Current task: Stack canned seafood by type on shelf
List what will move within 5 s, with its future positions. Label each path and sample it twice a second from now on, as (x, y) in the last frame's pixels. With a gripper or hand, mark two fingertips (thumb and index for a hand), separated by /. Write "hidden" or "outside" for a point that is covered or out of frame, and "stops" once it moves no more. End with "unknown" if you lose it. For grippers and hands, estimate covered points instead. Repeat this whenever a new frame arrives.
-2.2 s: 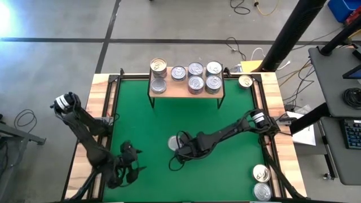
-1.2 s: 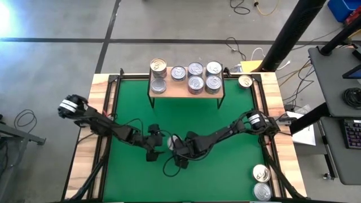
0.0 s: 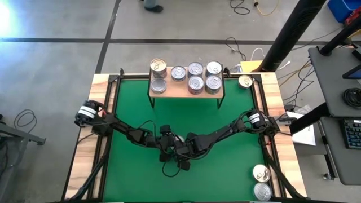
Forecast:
silver can: (177, 143) (168, 143) (154, 115) (153, 85) (157, 84) stops
robot's left gripper: (178, 140)/(178, 154) (169, 138)/(169, 153) (154, 109)/(157, 124) (150, 80)/(156, 93) (153, 79)/(160, 91) (155, 80)/(159, 93) (155, 79)/(158, 92) (155, 80)/(158, 93) (153, 78)/(156, 92) (149, 76)/(151, 90) (137, 80)/(141, 94)
robot's right gripper: (180, 152)/(182, 145) (181, 149)/(185, 142) (168, 130)/(171, 125) (159, 92)/(161, 90) (160, 79)/(160, 79) (151, 76)/(151, 76) (154, 81)/(154, 81) (158, 84)/(158, 84) (158, 85)/(158, 85) (156, 83)/(156, 83) (159, 75)/(159, 75)

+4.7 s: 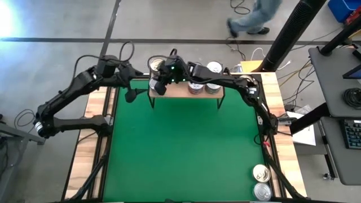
silver can: (262, 192) (262, 192) (262, 192) (262, 192) (262, 192) (262, 192) (257, 191) (235, 186) (233, 184) (231, 183) (229, 181)
robot's left gripper: (144, 75)/(147, 89) (135, 86)/(138, 100) (134, 112)/(129, 126) (140, 146)/(132, 160) (146, 145)/(146, 158) (145, 146)/(146, 159) (134, 141)/(133, 155) (132, 141)/(128, 155) (139, 142)/(134, 156) (150, 142)/(146, 157) (156, 145)/(156, 159)
robot's right gripper: (153, 78)/(153, 78) (158, 78)/(158, 78) (168, 103)/(168, 103) (204, 146)/(204, 146) (230, 177)/(230, 177) (265, 191)/(265, 191) (261, 194)/(261, 194) (217, 174)/(217, 174) (244, 187)/(244, 187) (249, 193)/(249, 193) (236, 172)/(236, 172)

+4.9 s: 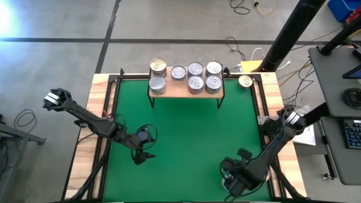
silver can: (229, 181) (229, 181) (228, 180) (222, 176) (197, 164) stops
robot's left gripper: (155, 142)/(155, 156) (159, 150)/(159, 165) (156, 156)/(155, 171) (157, 159)/(152, 174) (162, 159)/(151, 171) (174, 154)/(167, 168) (180, 152)/(177, 166) (181, 153)/(180, 166) (177, 154)/(176, 168) (180, 153)/(179, 167) (191, 155)/(192, 168)
robot's right gripper: (233, 168)/(233, 168) (245, 198)/(245, 198) (238, 170)/(238, 170) (235, 180)/(235, 180) (215, 164)/(215, 164) (211, 171)/(214, 162) (213, 178)/(217, 164) (212, 184)/(215, 170) (216, 188)/(214, 172) (206, 177)/(208, 162) (198, 169)/(202, 155)

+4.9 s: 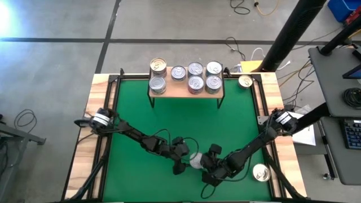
silver can: (197, 161) (197, 163) (197, 164) (196, 166) (196, 166) (196, 166) (191, 159) (185, 150) (178, 123) (176, 81) (178, 65)
robot's left gripper: (189, 152)/(190, 165) (196, 156)/(195, 171) (183, 150)/(183, 164) (188, 149)/(190, 162) (188, 149)/(190, 163) (189, 148)/(191, 162) (187, 145)/(190, 159) (168, 123)/(171, 137) (151, 94)/(156, 108) (154, 62)/(160, 72) (158, 47)/(166, 56)
robot's right gripper: (199, 170)/(203, 156) (198, 170)/(201, 156) (199, 171)/(200, 157) (197, 172)/(198, 158) (195, 172)/(198, 157) (193, 171)/(195, 155) (193, 169)/(195, 156) (191, 168)/(194, 153) (177, 137)/(180, 122) (178, 87)/(180, 73) (176, 73)/(179, 60)

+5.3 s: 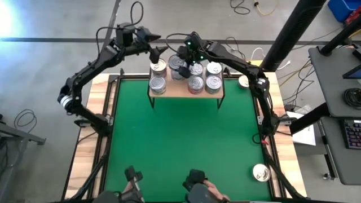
silver can: (177, 63) (177, 68) (179, 70) stops
hand on the left: (138, 180)/(131, 179) (143, 179)/(136, 178) (152, 182)/(144, 180) (156, 185)/(148, 183) (161, 190)/(153, 185) (166, 195)/(159, 187) (165, 196)/(158, 188) (165, 197)/(157, 189) (165, 196)/(157, 188) outside outside
robot's left gripper: (161, 37)/(168, 47) (165, 39)/(171, 49) (170, 44)/(175, 55) (173, 52)/(176, 58) (177, 62)/(177, 62) (178, 67)/(178, 67) (179, 71)/(179, 71) (177, 72)/(177, 72) (179, 67)/(179, 67) (180, 72)/(180, 72) (180, 72)/(180, 72)
robot's right gripper: (175, 70)/(177, 58) (175, 73)/(179, 62) (178, 76)/(181, 65) (178, 77)/(181, 66) (177, 77)/(180, 66) (176, 76)/(180, 66) (176, 77)/(180, 66) (177, 78)/(181, 66) stops

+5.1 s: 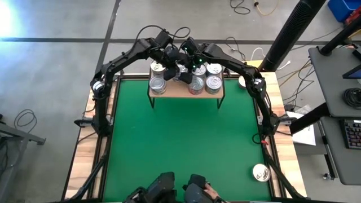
hand on the right: (188, 188)/(205, 184) (188, 189)/(205, 185) (192, 192)/(211, 189) (196, 195)/(215, 192) outside (212, 202)/(226, 197) (209, 201)/(224, 194) outside outside outside outside
robot's left gripper: (180, 71)/(180, 71) (180, 73)/(180, 73) (177, 75)/(177, 75) (180, 70)/(180, 70) (179, 62)/(179, 62) (175, 58)/(175, 58) (174, 59)/(174, 59) (169, 58)/(169, 58) (155, 70)/(155, 70) (131, 93)/(131, 93) (124, 99)/(124, 99)
robot's right gripper: (178, 79)/(181, 67) (178, 79)/(181, 68) (181, 81)/(184, 70) (184, 76)/(188, 64) (193, 83)/(195, 71) (195, 87)/(196, 74) (195, 85)/(196, 71) (202, 66)/(209, 54) (229, 46)/(237, 44) (234, 61)/(236, 62) (244, 70)/(245, 71)

